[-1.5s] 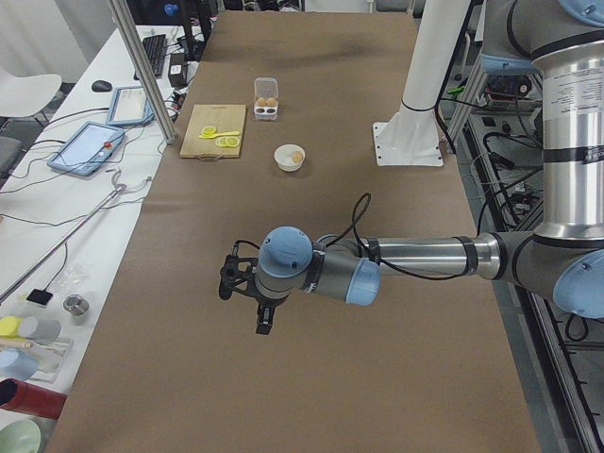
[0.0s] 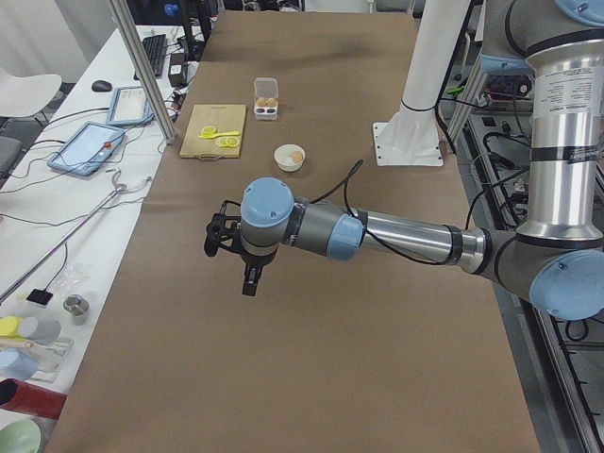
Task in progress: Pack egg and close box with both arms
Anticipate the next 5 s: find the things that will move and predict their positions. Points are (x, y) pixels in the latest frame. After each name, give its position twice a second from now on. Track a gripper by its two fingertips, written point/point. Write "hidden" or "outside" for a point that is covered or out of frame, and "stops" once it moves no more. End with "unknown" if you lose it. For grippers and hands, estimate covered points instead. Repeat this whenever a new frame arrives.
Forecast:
robot's left gripper: (250, 288)/(258, 254) (238, 258)/(249, 227) (230, 219)/(241, 192) (230, 191)/(241, 168) (235, 172)/(248, 151) (241, 159)/(255, 141) (247, 158)/(264, 142) (255, 158)/(272, 143) (263, 156)/(279, 143) (269, 156)/(283, 145) (272, 157)/(286, 147)

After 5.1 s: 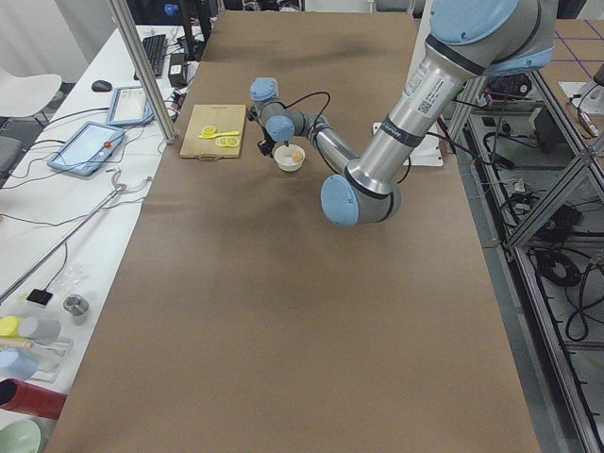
robot's left gripper: (272, 157)/(286, 147) (277, 158)/(292, 148) (283, 159)/(298, 149) (286, 160)/(300, 151) (288, 162)/(303, 153) (289, 162)/(303, 153) (289, 159)/(304, 149) (285, 158)/(300, 148) (282, 159)/(297, 150) stops

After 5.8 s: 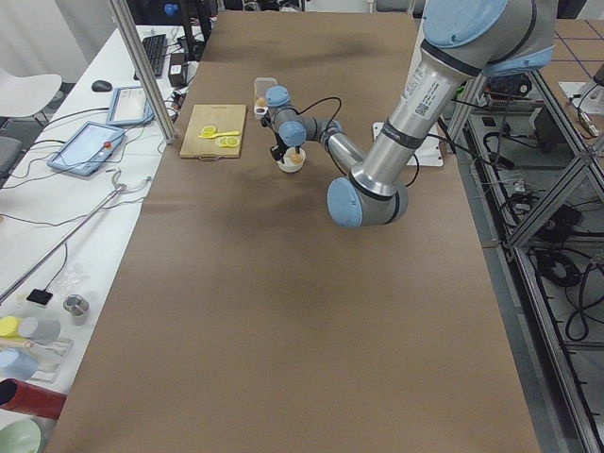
brown egg: (295, 158) (294, 159) (292, 160) (293, 160) (292, 156) (291, 151) (291, 146) (286, 129) (277, 112) (271, 105) (265, 102)
robot's left gripper: (283, 163)/(297, 154) (285, 162)/(299, 152) (285, 164)/(299, 155) (286, 165)/(298, 157) (288, 166)/(296, 160) (288, 162)/(297, 157) (286, 152)/(294, 146) (281, 134)/(290, 128) (273, 117)/(281, 111) (261, 107)/(268, 101) (257, 104)/(264, 99)

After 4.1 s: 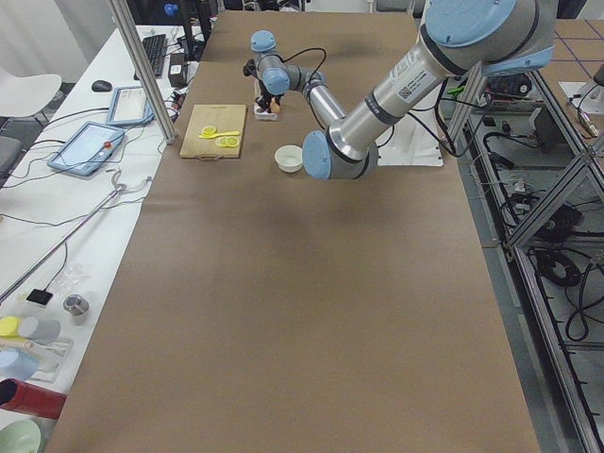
robot's left gripper: (269, 113)/(277, 107) (259, 106)/(266, 100) (258, 106)/(265, 100) (267, 111)/(274, 106) (275, 110)/(282, 105) (277, 105)/(284, 101) (269, 102)/(276, 98) (264, 105)/(271, 101) stops

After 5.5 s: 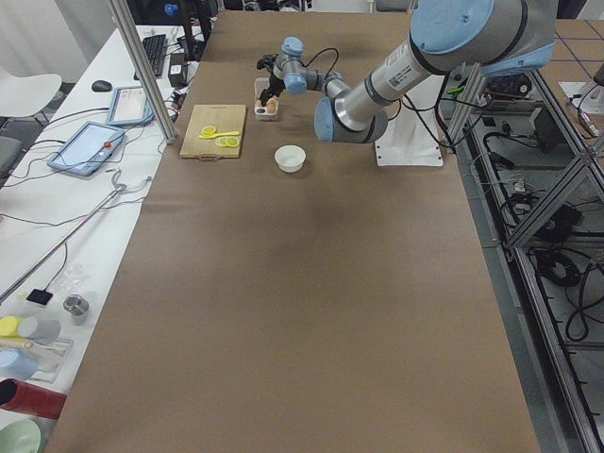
robot's left gripper: (263, 106)/(276, 98) (262, 103)/(275, 94) (263, 117)/(277, 106) (264, 145)/(280, 133) (259, 176)/(276, 162) (252, 215)/(270, 196) (254, 236)/(274, 215) (256, 252)/(275, 229) (258, 271)/(274, 242) (263, 285)/(278, 254) (265, 289)/(279, 257)
robot's right gripper: (310, 5)/outside (311, 6)/outside (311, 6)/outside (311, 9)/outside (310, 13)/(307, 4) (309, 18)/(306, 9) (304, 30)/(300, 24) (295, 43)/(292, 40) (292, 48)/(290, 46) (283, 55)/(282, 53) (271, 70)/(271, 69)

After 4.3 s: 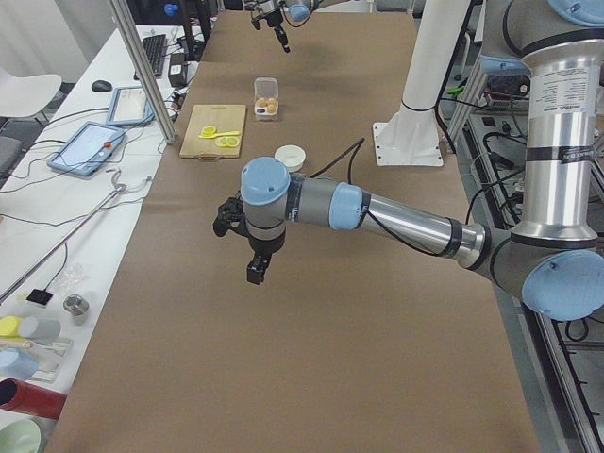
robot's left gripper: (260, 279)/(275, 249) (266, 288)/(280, 257) (265, 290)/(279, 258) (263, 296)/(276, 262) (262, 300)/(275, 265) (262, 311)/(274, 275) (270, 317)/(282, 281) (269, 313)/(281, 277) (266, 309)/(277, 273) stops
robot's right gripper: (289, 52)/(287, 50) (275, 63)/(275, 62) (271, 76)/(271, 76) (274, 81)/(274, 80) (274, 83)/(274, 83) (273, 86)/(273, 86) (270, 88)/(270, 87) (261, 78)/(261, 77) (253, 51)/(254, 50) (255, 34)/(254, 31) (264, 31)/(262, 26)

